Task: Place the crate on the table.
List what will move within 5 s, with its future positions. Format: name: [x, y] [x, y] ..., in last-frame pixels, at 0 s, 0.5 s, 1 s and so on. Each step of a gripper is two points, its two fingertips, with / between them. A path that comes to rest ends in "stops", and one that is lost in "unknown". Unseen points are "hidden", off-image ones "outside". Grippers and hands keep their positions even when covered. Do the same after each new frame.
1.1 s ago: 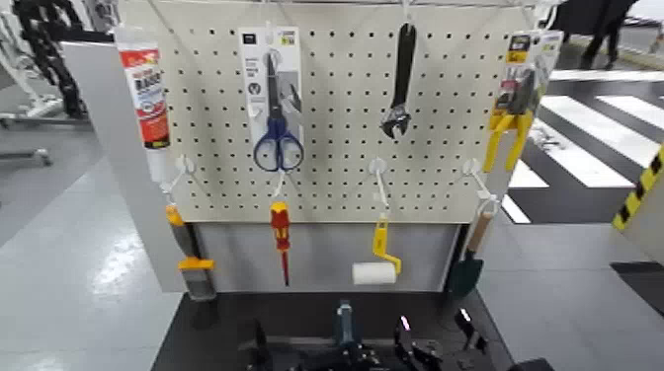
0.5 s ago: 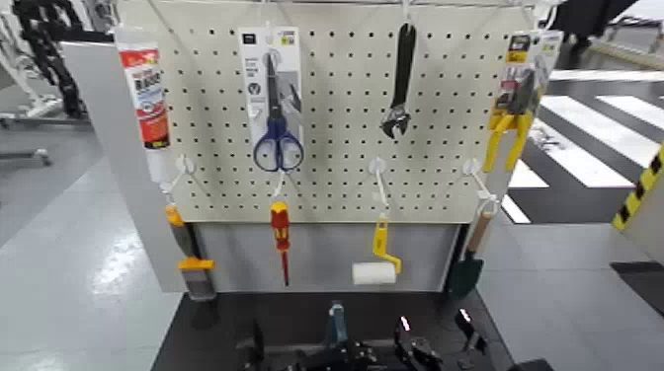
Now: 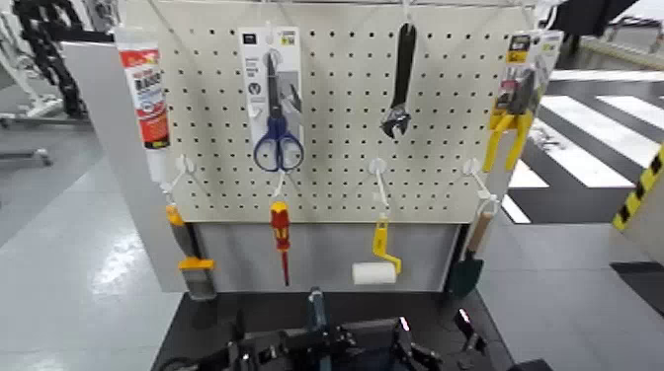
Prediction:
dark blue crate with handle: [324, 351] [320, 347] [317, 343] stops
robot's left gripper: [356, 340]/[356, 339] [350, 327]/[349, 326] [349, 316]/[349, 315] [346, 313]/[346, 311] [342, 309]/[342, 305] [341, 316]/[339, 288] [333, 328]/[328, 287] [320, 325]/[323, 289] [281, 324]/[300, 299] [242, 300]/[276, 294] [183, 296]/[239, 301]

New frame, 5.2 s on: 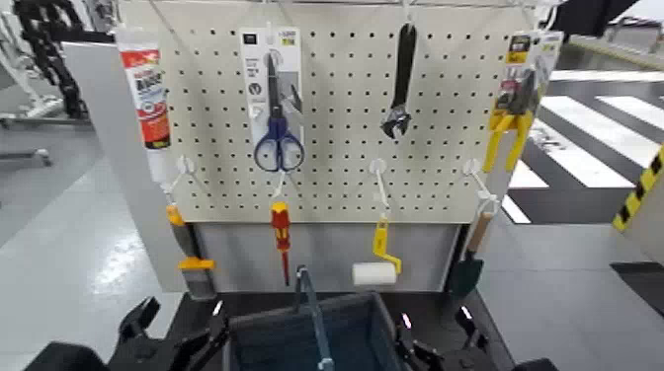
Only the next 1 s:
robot's left gripper: [156, 306]/[222, 311] [136, 344]/[213, 340] [140, 345]/[216, 341]

